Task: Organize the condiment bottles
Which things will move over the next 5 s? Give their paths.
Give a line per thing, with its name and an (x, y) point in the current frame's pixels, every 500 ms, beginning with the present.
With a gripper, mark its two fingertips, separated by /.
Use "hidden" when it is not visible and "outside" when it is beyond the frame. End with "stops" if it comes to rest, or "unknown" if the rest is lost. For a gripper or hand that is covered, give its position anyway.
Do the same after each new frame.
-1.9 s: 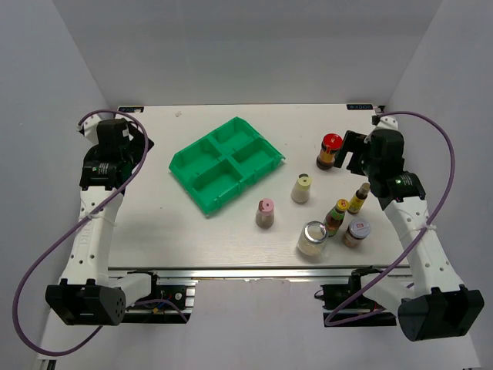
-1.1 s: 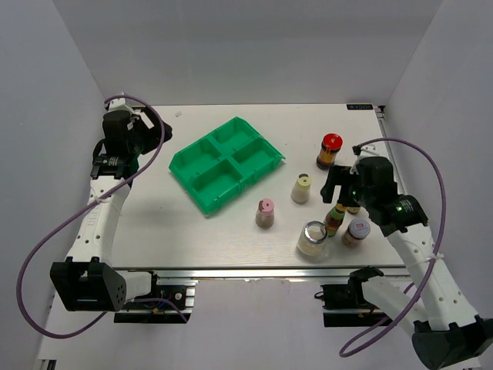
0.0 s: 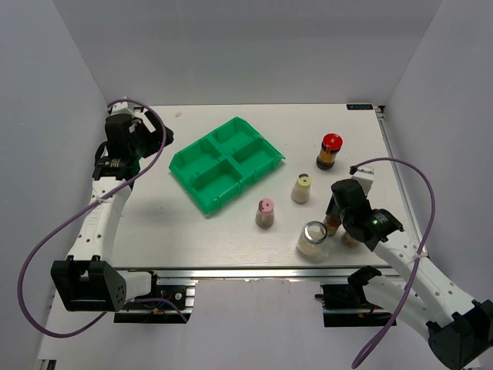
green-label sauce bottle with yellow cap: (335, 217) (336, 199) (322, 152) (269, 133) (227, 129) stops
small yellow-label bottle: hidden hidden (358, 199) (358, 199) (358, 199) (358, 199) hidden (358, 199) (358, 199) (356, 194) (348, 173)
robot's left gripper: (149, 143)/(171, 132) (148, 143)/(170, 132) (148, 144)/(169, 132) (145, 143)/(167, 131) (144, 143)/(166, 131) (144, 145)/(167, 133) (143, 145)/(165, 132) (138, 148)/(160, 135) stops
robot's right gripper: (333, 204)/(345, 207) (334, 192)/(347, 194) (317, 135)/(330, 135) (254, 96)/(264, 94) (222, 113)/(231, 110) (211, 122)/(231, 115) (226, 103)/(249, 96) (334, 151)/(362, 157) (361, 186)/(386, 196) (362, 186)/(370, 190) (347, 154)/(356, 156)

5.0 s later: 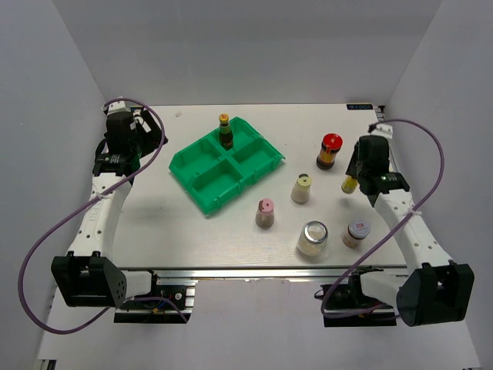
small yellow-label bottle: (354, 178) (292, 124) (250, 114) (236, 125) (234, 129) stops
red-lid dark sauce jar: (329, 152) (329, 152) (329, 152) (329, 152) (329, 152) (329, 152) (329, 152) (330, 151) (287, 134) (211, 136) (206, 148)
robot's right gripper: (354, 165)/(363, 167) (286, 99)/(294, 98) (242, 100)/(249, 98) (232, 122)/(239, 119) (228, 113)/(246, 108) (294, 90)/(320, 92) (323, 135)/(346, 138) (324, 146)/(342, 148) (283, 132)/(302, 128) (200, 134)/(216, 123) (199, 151)/(214, 141)

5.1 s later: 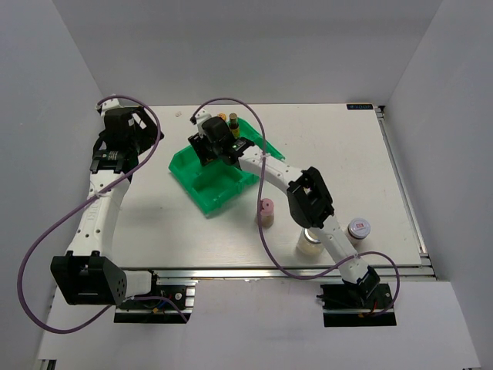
pink-cap spice shaker: (265, 214) (265, 214) (265, 214) (265, 214) (265, 214) (265, 214) (265, 214) (266, 212) (254, 191) hidden (222, 167)
robot's left gripper: (134, 145)/(157, 131) (137, 146)/(159, 131) (149, 150)/(171, 135) (244, 170)/(270, 175) (270, 178)/(294, 188) (253, 197)/(277, 206) (252, 204)/(275, 212) (258, 206)/(272, 211) (249, 190)/(264, 194) (208, 158)/(223, 156) (211, 166)/(226, 165)
robot's right gripper: (200, 152)/(214, 142) (193, 141)/(212, 129) (222, 138)/(245, 127) (350, 166)/(376, 177) (350, 187)/(375, 198) (346, 190)/(371, 201) stops

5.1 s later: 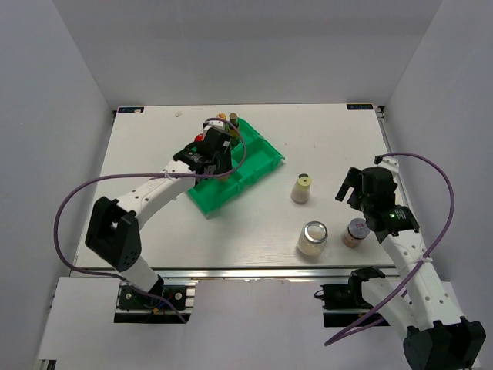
yellow-cap spice shaker: (301, 189) (301, 189) (301, 189) (301, 189) (301, 189) (301, 189) (301, 189) (290, 187) hidden (207, 173) (209, 178)
robot's left gripper: (212, 167)/(226, 166) (212, 172)/(232, 171) (210, 168)/(234, 167) (239, 149)/(263, 153) (285, 167)/(306, 178) (297, 168)/(317, 179) (298, 178)/(310, 184) (289, 176)/(301, 182) (228, 152)/(244, 153) (195, 165)/(210, 163) (201, 170)/(215, 168)
robot's right gripper: (343, 190)/(368, 200) (342, 191)/(367, 200) (340, 192)/(365, 200) (340, 191)/(364, 199) (340, 190)/(364, 199) (340, 191)/(365, 199) (340, 190)/(365, 199) (340, 190)/(365, 199) (340, 190)/(364, 199) (340, 191)/(365, 200) (345, 208)/(369, 220)

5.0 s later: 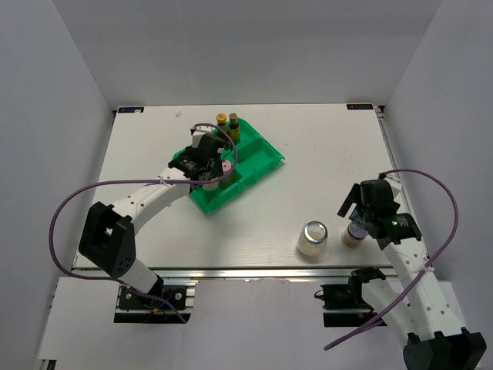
short white-lid jar: (356, 233) (356, 233) (356, 233) (352, 230) (336, 213) (310, 194) (287, 192) (285, 191) (280, 185) (257, 159) hidden
robot's left gripper: (201, 170)/(215, 168) (198, 172)/(219, 169) (196, 170)/(221, 167) (195, 163)/(221, 160) (234, 163)/(254, 175) (283, 178)/(290, 202) (291, 182)/(294, 208) (291, 185)/(293, 206) (288, 179)/(294, 197) (247, 150)/(263, 160) (163, 145)/(183, 142)
robot's right gripper: (345, 210)/(369, 222) (342, 227)/(366, 239) (343, 228)/(364, 239) (345, 225)/(363, 234) (330, 210)/(348, 214) (300, 196)/(317, 192) (281, 197)/(294, 190) (281, 195)/(294, 189) (285, 187)/(303, 180) (296, 174)/(318, 170) (305, 171)/(327, 170)

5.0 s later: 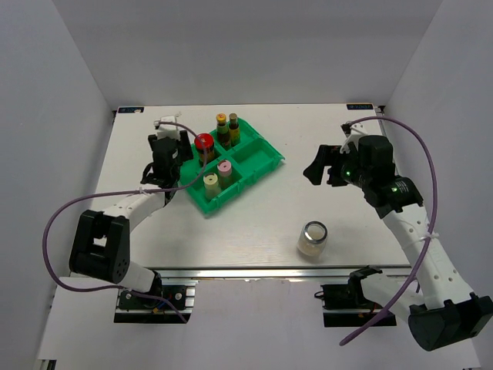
robot's left gripper: (166, 144)/(186, 142) (165, 151)/(183, 149) (172, 149)/(189, 148) (180, 156)/(197, 157) (180, 158)/(197, 158) (179, 158)/(196, 157) (179, 158)/(197, 157) (177, 153)/(198, 152) (154, 134)/(178, 127) (152, 158)/(174, 147) (151, 162)/(174, 150)
robot's right gripper: (304, 171)/(327, 170) (308, 169)/(331, 170) (310, 171)/(333, 172) (312, 173)/(334, 175) (311, 174)/(333, 175) (311, 177)/(333, 178) (311, 177)/(333, 178) (312, 177)/(334, 178) (309, 194)/(332, 195) (305, 222)/(331, 223) (303, 228)/(328, 232)

